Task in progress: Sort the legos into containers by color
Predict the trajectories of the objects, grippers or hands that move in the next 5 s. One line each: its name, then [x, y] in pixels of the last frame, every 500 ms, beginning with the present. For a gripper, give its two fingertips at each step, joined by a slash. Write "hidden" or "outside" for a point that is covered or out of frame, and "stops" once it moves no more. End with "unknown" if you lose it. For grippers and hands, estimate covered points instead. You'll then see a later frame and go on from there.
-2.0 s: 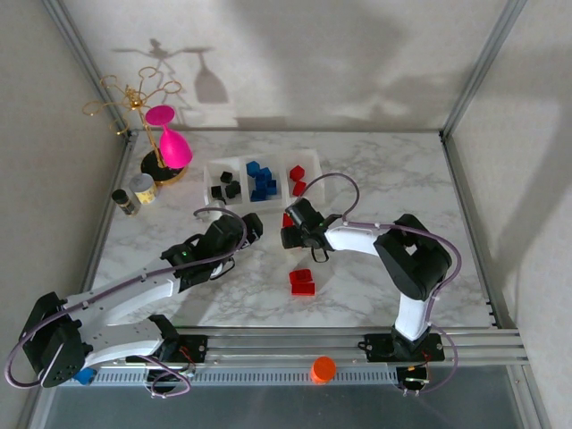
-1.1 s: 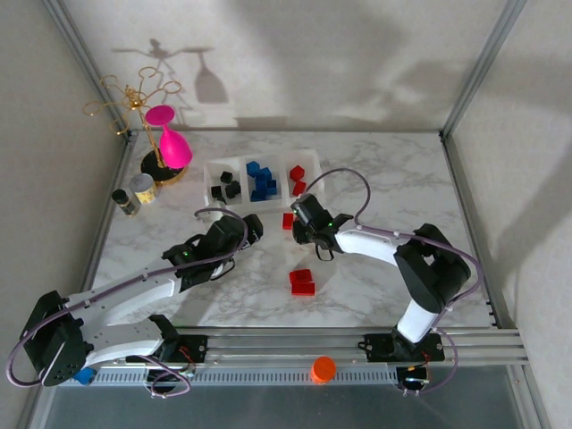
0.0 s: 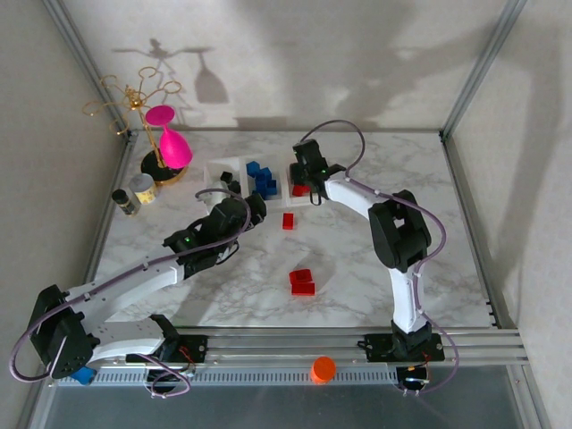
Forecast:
red lego brick: [288, 221] [288, 221] hidden hidden hidden hidden hidden [293, 178] stops
robot's left gripper: [225, 213]/[254, 199] [226, 214]/[255, 200] [226, 231]/[254, 218] [228, 235]/[256, 221] [229, 235]/[257, 222] [232, 226]/[261, 214] [234, 214]/[263, 201] [234, 212]/[264, 199] [232, 227]/[261, 215] [226, 247]/[254, 234] [222, 252]/[249, 238]
robot's right gripper: [297, 172]/[310, 171] [293, 183]/[309, 181] [280, 222]/[299, 218] [281, 223]/[296, 220] [284, 221]/[292, 219] [287, 201]/[296, 200] [298, 171]/[306, 171] [298, 177]/[313, 176] [293, 215]/[313, 211] [288, 264]/[314, 258] [287, 278]/[314, 271]

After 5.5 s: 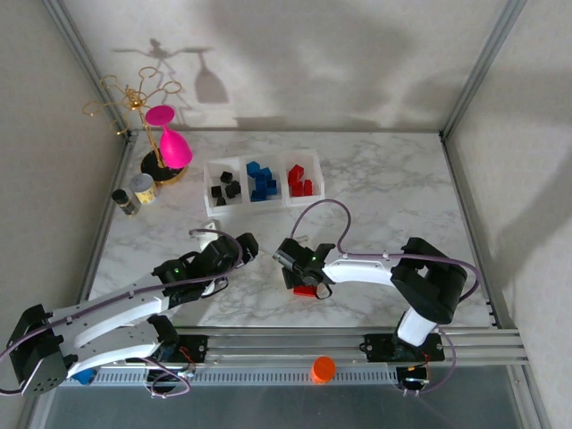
robot's left gripper: [221, 253]/[249, 239] [221, 251]/[250, 238] [225, 232]/[254, 219] [217, 220]/[246, 205] [220, 219]/[248, 204] [223, 219]/[251, 205] [229, 244]/[257, 231] [224, 258]/[251, 244] stops
robot's right gripper: [292, 277]/[313, 272] [292, 273]/[310, 268] [293, 210]/[311, 208] [298, 170]/[315, 169] [294, 165]/[315, 163] [295, 171]/[319, 169] [300, 228]/[325, 223] [298, 283]/[323, 272] [302, 298]/[327, 286] [304, 284]/[322, 277] [307, 281]/[316, 278]

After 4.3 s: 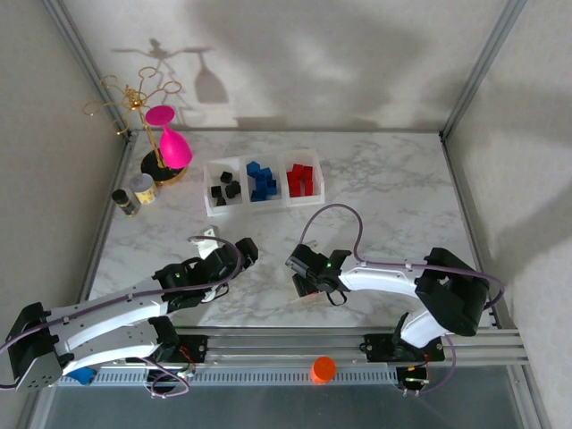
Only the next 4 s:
red lego brick: [307, 288] hidden hidden hidden [308, 176] stops
robot's left gripper: [221, 259]/[248, 244] [220, 258]/[247, 244] [219, 252]/[247, 238] [210, 229]/[239, 212] [208, 222]/[237, 206] [202, 218]/[232, 202] [137, 225]/[165, 204] [148, 218]/[178, 206] [154, 209]/[184, 198]
robot's right gripper: [303, 284]/[326, 275] [308, 282]/[316, 279] [303, 265]/[312, 262] [294, 185]/[303, 184] [305, 168]/[316, 167] [314, 148]/[345, 149] [392, 201]/[422, 212] [384, 201]/[414, 206] [383, 205]/[414, 209]

